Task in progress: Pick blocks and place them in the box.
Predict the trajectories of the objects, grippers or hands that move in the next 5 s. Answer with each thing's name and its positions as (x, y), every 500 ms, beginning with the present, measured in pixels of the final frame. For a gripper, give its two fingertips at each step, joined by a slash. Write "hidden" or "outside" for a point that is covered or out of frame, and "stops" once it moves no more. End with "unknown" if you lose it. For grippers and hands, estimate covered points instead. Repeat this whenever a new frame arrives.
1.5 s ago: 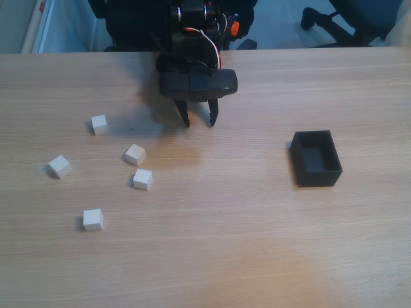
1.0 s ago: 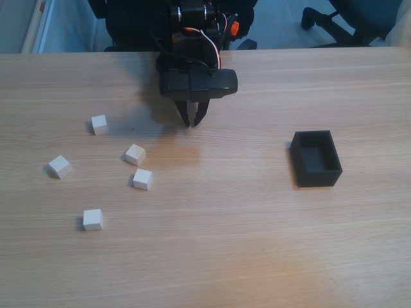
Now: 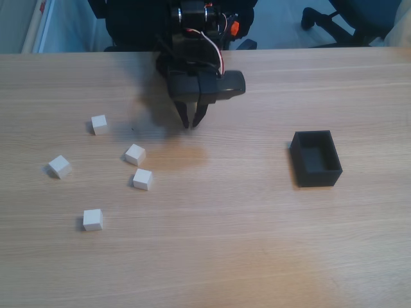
white cube: (143, 179) (143, 179) (143, 179) (143, 179) (154, 170) (165, 161) (177, 152) (261, 120) (309, 113) (337, 119) (321, 154)
gripper: (191, 130)/(191, 130) (190, 132)/(202, 132) (161, 158)/(182, 160) (135, 175)/(157, 179) (128, 180)/(148, 184) (127, 185)/(135, 186) (171, 157)/(179, 158) (259, 129)/(267, 127) (306, 124)/(314, 122) (338, 122)/(350, 117) (297, 132)/(312, 128)

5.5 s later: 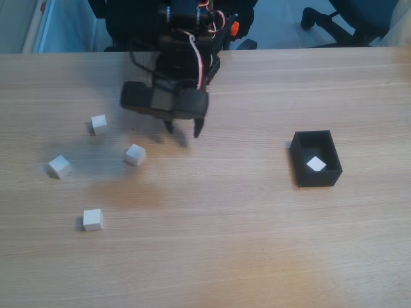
white cube: (136, 155) (136, 155) (135, 155) (175, 145) (222, 134) (269, 126) (314, 128) (318, 137) (316, 148) (315, 158) (315, 158)
gripper: (176, 137)/(193, 140) (146, 141)/(163, 146) (131, 153)/(149, 159) (127, 157)/(134, 159) (163, 156)/(170, 157) (276, 126)/(284, 123) (314, 132)/(321, 128) (316, 139)/(331, 133) (232, 142)/(243, 140) (128, 146)/(142, 149) (93, 125)/(106, 132)

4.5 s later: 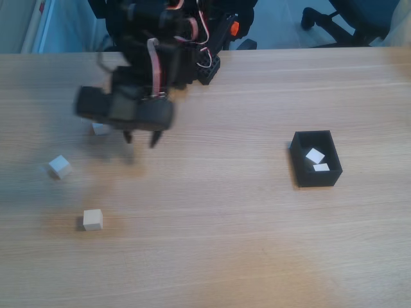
white cube: (100, 124) (100, 124) (100, 124) (100, 124) (100, 124) (100, 124) (100, 124) (104, 125) (145, 136) (223, 141) (292, 125)
gripper: (134, 147)/(148, 150) (93, 127)/(107, 133) (106, 114)/(118, 124) (105, 114)/(111, 126) (100, 115)/(103, 128) (105, 114)/(108, 127) (104, 120)/(106, 131) (103, 119)/(104, 125) (135, 142)/(140, 146) (235, 138)/(243, 137) (312, 112)/(318, 108)

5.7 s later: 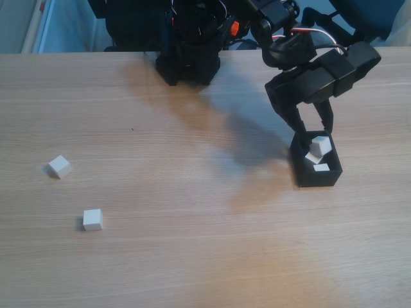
white cube: (93, 219) (93, 219) (93, 219) (93, 219) (93, 219) (93, 219) (93, 219) (93, 219) (99, 215) (146, 191) (217, 158)
gripper: (316, 145)/(328, 138) (258, 145)/(264, 144) (189, 129)/(195, 128) (147, 152)/(159, 151) (105, 180)/(127, 180) (86, 204)/(109, 205) (77, 220)/(100, 221) (76, 227)/(97, 228) (77, 228)/(86, 229) (130, 206)/(139, 206) (224, 155)/(232, 154)

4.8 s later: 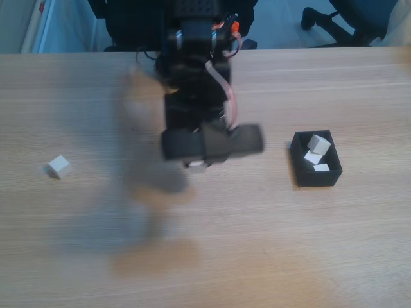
white cube: (197, 163) (247, 149) (298, 136) (318, 145) (319, 164) stops
gripper: (190, 171)/(199, 170) (268, 140)/(277, 138) (303, 135)/(311, 133) (318, 150)/(328, 148) (313, 156)/(329, 152) (223, 154)/(234, 155) (150, 126)/(154, 127) (90, 133)/(90, 133) (66, 147)/(75, 157) (58, 161)/(70, 173) (54, 163)/(66, 176)

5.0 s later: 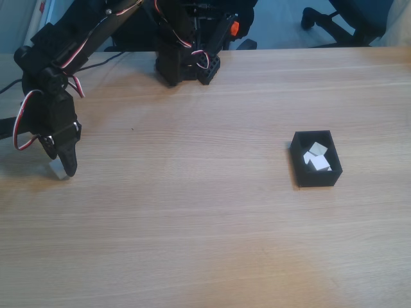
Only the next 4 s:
white cube: (61, 167) (89, 161) (118, 155) (179, 136) (268, 119) (305, 135) (310, 147) stops
gripper: (54, 163)/(66, 176) (52, 166)/(57, 171) (74, 165)/(79, 169) (179, 140)/(186, 143) (271, 121)/(280, 120) (307, 138)/(315, 136) (302, 141)/(315, 139) (230, 133)/(230, 133) (198, 130)/(200, 129)

